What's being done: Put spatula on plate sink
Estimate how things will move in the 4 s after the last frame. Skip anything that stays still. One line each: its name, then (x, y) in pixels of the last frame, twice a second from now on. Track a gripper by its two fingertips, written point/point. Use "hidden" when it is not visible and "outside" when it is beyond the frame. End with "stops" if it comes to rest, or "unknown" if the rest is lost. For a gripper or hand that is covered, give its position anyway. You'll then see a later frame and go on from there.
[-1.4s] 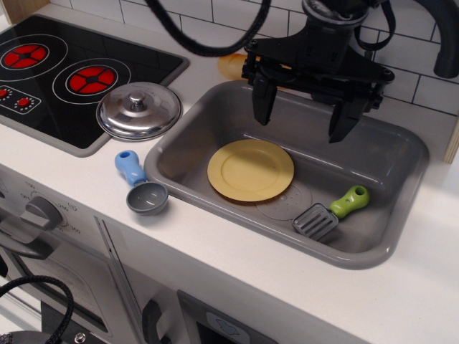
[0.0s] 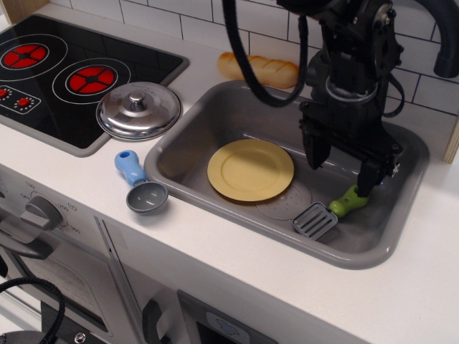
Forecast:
green-handled gray spatula: (331, 212) (331, 212) (329, 211) (330, 208) (307, 172) (271, 154) (245, 154) (236, 170) (234, 173)
black robot gripper: (315, 168)/(363, 196) (314, 184)/(361, 212) (320, 197)/(354, 218) (324, 199)/(349, 212) (299, 165)/(324, 176) (264, 148)/(287, 158) (238, 148)/(261, 157) (221, 145)/(265, 157) (230, 109)/(287, 120)

